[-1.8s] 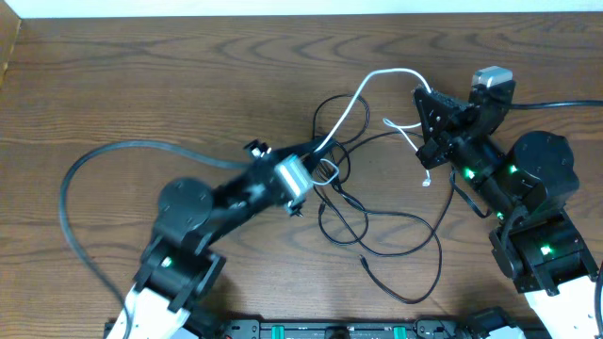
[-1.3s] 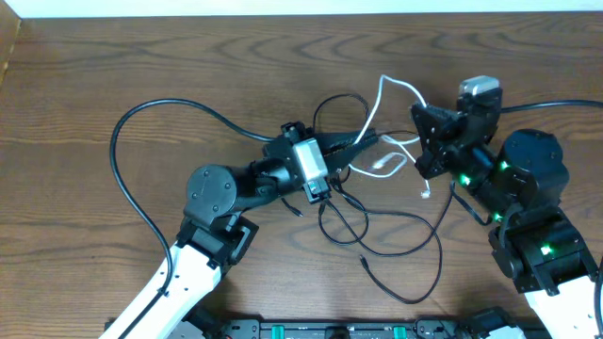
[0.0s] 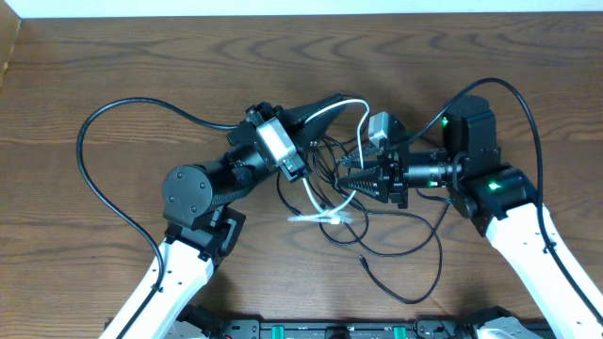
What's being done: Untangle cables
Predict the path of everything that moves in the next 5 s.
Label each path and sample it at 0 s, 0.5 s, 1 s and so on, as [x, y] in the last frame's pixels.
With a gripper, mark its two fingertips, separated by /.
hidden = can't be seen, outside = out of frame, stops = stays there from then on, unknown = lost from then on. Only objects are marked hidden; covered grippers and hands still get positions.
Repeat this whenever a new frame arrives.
white cable: [334, 174] [333, 166] [332, 159] [354, 144] [377, 138] [390, 140] [403, 143] [510, 135] [560, 157] [582, 192] [587, 208]
robot's left gripper: [342, 98]/[344, 101] [336, 94]/[337, 96] [333, 92]/[335, 94] [372, 125]/[373, 128] [381, 135]/[383, 138] [372, 111]/[393, 162] [365, 100]/[393, 172] [374, 114]/[395, 184] [373, 119]/[393, 184] stops
robot's right gripper: [339, 180]/[341, 164] [337, 194]/[335, 175] [329, 207]/[325, 183] [318, 191]/[317, 173] [316, 176]/[316, 169] [319, 169]/[319, 169] [353, 128]/[353, 128] [473, 78]/[473, 78] outside outside/[597, 227] [585, 165]/[562, 205]

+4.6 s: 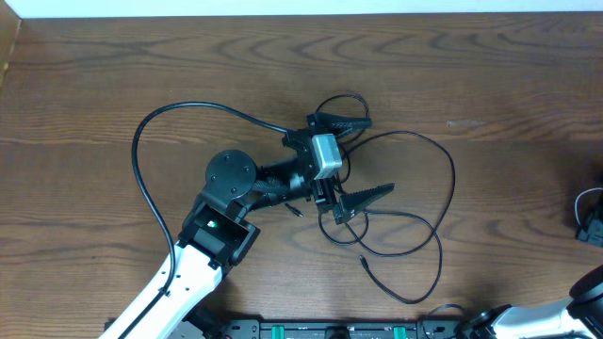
white cable: [586, 199] [587, 210] [587, 222] [591, 233] [585, 227] hidden hidden hidden hidden hidden hidden
robot's left gripper: [372, 124]/[393, 186] [372, 124]/[393, 186] [372, 124]/[393, 186] [372, 124]/[393, 186] [372, 127]/[392, 187] [369, 137]/[389, 192] stops
robot's right gripper: outside/[586, 225] [583, 161]/[558, 201] [552, 158]/[554, 196] [549, 178]/[573, 218] [582, 193]/outside [572, 191]/[597, 232] [581, 202]/outside [585, 208]/outside [597, 214]/outside outside outside

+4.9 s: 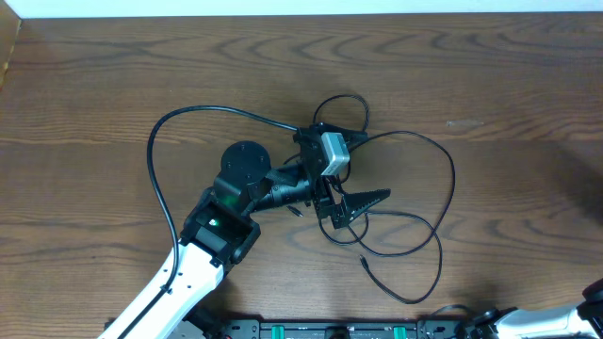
robot's left gripper: [369, 138]/[389, 192] [369, 138]/[389, 192] [369, 138]/[389, 192] [369, 138]/[389, 192] [369, 137]/[389, 192] [358, 133]/[383, 183] [218, 112]/[270, 117] [171, 120]/[224, 113] stops
robot's right gripper: outside outside outside [581, 150]/outside [458, 137]/[493, 154] [408, 149]/[445, 157] [370, 158]/[407, 156] [342, 160]/[376, 151] [308, 164]/[341, 146] [303, 163]/[324, 152] [313, 158]/[313, 158]

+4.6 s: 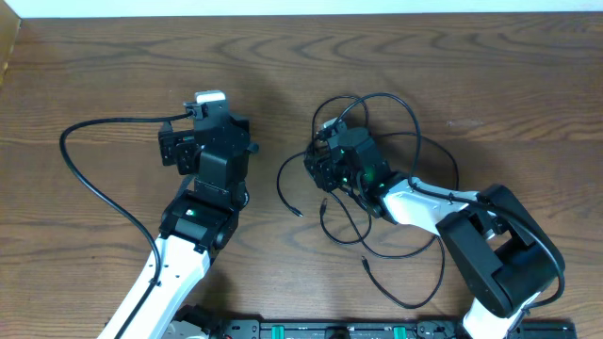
tangled black cables: [365, 198] [368, 200] [372, 202] [382, 202] [396, 206] [400, 206] [404, 201] [397, 198] [389, 198] [390, 200] [393, 201]
robot's right gripper: [305, 162]/[322, 154] [314, 160]/[314, 160] [337, 143]/[337, 143] [404, 144]/[404, 144] [422, 148]/[422, 148] [431, 137]/[431, 137] [454, 117]/[454, 117] [424, 111]/[424, 111] [380, 134]/[429, 115] [383, 148]/[429, 134] [361, 160]/[401, 149]

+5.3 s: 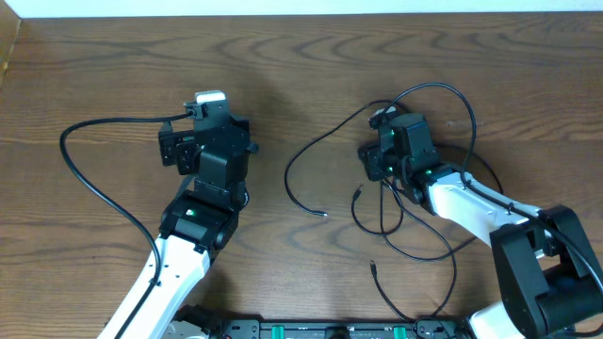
tangled black cables: [394, 202] [367, 172] [384, 129] [414, 138] [414, 139] [390, 147] [378, 156] [372, 165] [371, 170] [379, 173] [385, 178]
robot's left gripper: [170, 120]/[223, 113] [170, 120]/[223, 113] [170, 120]/[223, 113] [170, 120]/[222, 113] [196, 117]/[248, 115] [299, 124]/[336, 131] [343, 136]/[363, 150] [359, 143]/[385, 159] [348, 136]/[379, 148] [370, 157]/[399, 170] [391, 179]/[420, 197]
robot's right gripper: [359, 150]/[372, 146] [359, 75]/[359, 75] outside outside outside [391, 19]/[391, 19] [381, 39]/[381, 39] [369, 52]/[369, 52] [374, 61]/[374, 61] [381, 56]/[381, 56] [385, 43]/[385, 43]

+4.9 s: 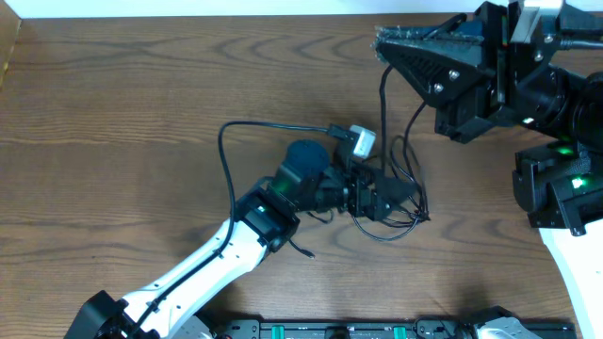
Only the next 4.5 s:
tangled black cables: [386, 179] [381, 173] [370, 169] [348, 162] [349, 142] [337, 143] [309, 159] [294, 170] [324, 168] [344, 177]
robot's left gripper: [387, 175]/[417, 192] [384, 176]/[417, 188] [364, 168]/[401, 174] [303, 150]/[345, 152] [256, 146]/[297, 140] [230, 144]/[270, 133] [188, 149]/[225, 130] [198, 147]/[233, 129] [278, 137]/[300, 132] [293, 153]/[320, 153]
robot's right gripper: [384, 45]/[384, 45] [392, 37]/[392, 37] [393, 32]/[393, 32] [426, 6]/[426, 6] outside outside outside outside outside [455, 22]/[463, 15]

